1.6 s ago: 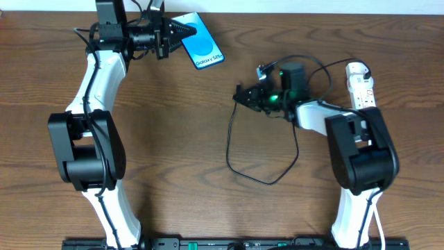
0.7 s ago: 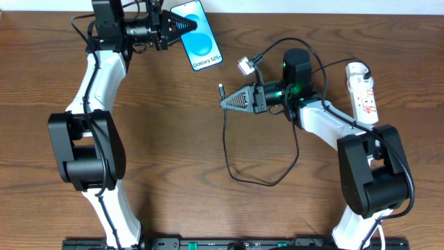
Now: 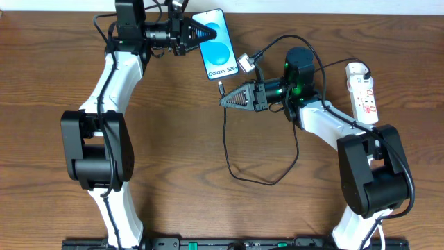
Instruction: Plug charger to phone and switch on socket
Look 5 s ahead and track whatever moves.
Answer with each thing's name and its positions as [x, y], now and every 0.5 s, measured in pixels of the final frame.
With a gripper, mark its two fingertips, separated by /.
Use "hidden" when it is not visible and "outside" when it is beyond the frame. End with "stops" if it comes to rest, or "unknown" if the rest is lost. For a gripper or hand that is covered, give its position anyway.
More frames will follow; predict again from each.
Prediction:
robot's right gripper: [221, 102]/[221, 102] [224, 101]/[224, 101] [227, 97]/[227, 97] [228, 97]/[228, 97] [228, 97]/[228, 97] [227, 98]/[227, 98] [225, 99]/[225, 99] stops

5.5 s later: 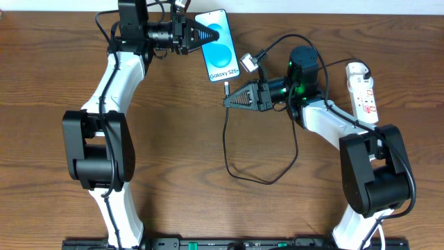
blue-screen Galaxy phone: [217, 45] [217, 45] [214, 44] [197, 38] [196, 38] [196, 38] [196, 38] [196, 38] [200, 40] [206, 42] [206, 42]
black charging cable: [279, 124] [280, 125] [282, 128] [289, 133] [290, 134] [289, 134] [289, 134] [288, 130] [283, 126] [280, 123] [280, 122]
robot's left gripper: [219, 37]/[219, 37] [219, 38]/[219, 37] [218, 37]/[218, 37] [196, 31]/[196, 30] [196, 30]/[196, 30] [196, 30]/[196, 30] [196, 30]/[196, 30] [196, 30]/[196, 30] [201, 32]/[201, 31] [206, 34]/[207, 34] [206, 34]/[206, 33]
robot's right gripper: [225, 103]/[225, 103] [224, 104]/[224, 104] [225, 110]/[225, 110] [241, 116]/[241, 116] [239, 123]/[243, 123] [238, 120]/[248, 122] [237, 125]/[239, 125] [234, 115]/[234, 115] [223, 104]/[223, 104] [220, 97]/[220, 97] [220, 94]/[220, 94]

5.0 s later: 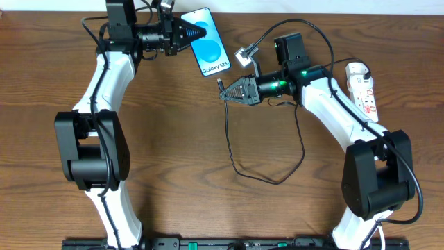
blue-screen Galaxy phone: [206, 42] [206, 42] [206, 42] [206, 42] [206, 42] [205, 42] [204, 41] [204, 41] [206, 43] [206, 49] [207, 58]
robot's left gripper: [206, 34]/[206, 33] [206, 34]/[206, 33] [206, 34]/[206, 33] [206, 34]/[206, 33] [206, 34]/[206, 33] [206, 34]/[206, 34] [204, 33]/[204, 33] [204, 33]/[204, 32] [206, 35]/[207, 35] [206, 43]/[206, 43] [206, 50]/[206, 50]
robot's right gripper: [220, 94]/[220, 94] [219, 92]/[219, 92] [220, 90]/[220, 90] [219, 90]/[219, 90] [219, 89]/[219, 89] [219, 88]/[219, 88] [218, 85]/[218, 85] [217, 83]/[217, 83] [218, 93]/[223, 91] [231, 94]/[245, 92] [251, 95]/[269, 96]

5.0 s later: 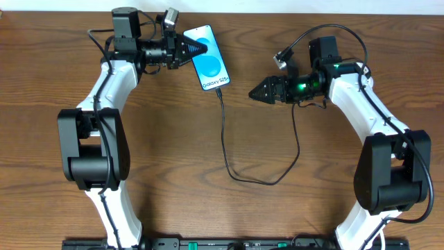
blue-screen Galaxy phone: [207, 58] [203, 90] [215, 103] [215, 106] [214, 106] [214, 106] [215, 107] stops
black charging cable: [278, 124] [280, 136] [284, 142] stops
robot's left gripper: [206, 50]/[206, 50] [199, 83]/[200, 83] [214, 96]/[214, 95] [212, 100]/[213, 100] [211, 100]/[212, 99] [208, 100]/[210, 99] [206, 100]/[211, 98] [205, 101]/[212, 98] [202, 101]/[210, 98] [200, 101]/[208, 98] [186, 81]/[195, 78]

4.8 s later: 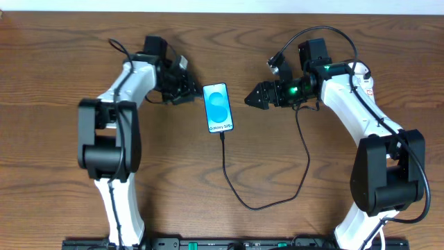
robot's left gripper: [191, 97]/[199, 93] [179, 53]/[197, 49] [173, 50]/[202, 46] stops
robot's right gripper: [246, 101]/[266, 100] [257, 101]/[263, 101] [331, 82]/[331, 82] [392, 92]/[392, 92] [396, 86]/[396, 86] [390, 84]/[390, 84] [378, 87]/[378, 87] [374, 92]/[374, 92] stops

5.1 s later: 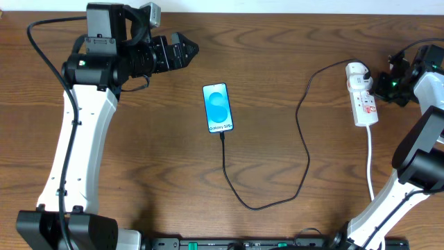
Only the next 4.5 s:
robot's right gripper: [371, 92]/[371, 92] [371, 92]/[371, 92] [371, 92]/[371, 92] [370, 93]/[370, 93] [372, 89]/[372, 89] [371, 89]/[371, 89] [377, 88]/[377, 88] [396, 82]/[396, 82] [411, 66]/[411, 66] [382, 72]/[382, 72]

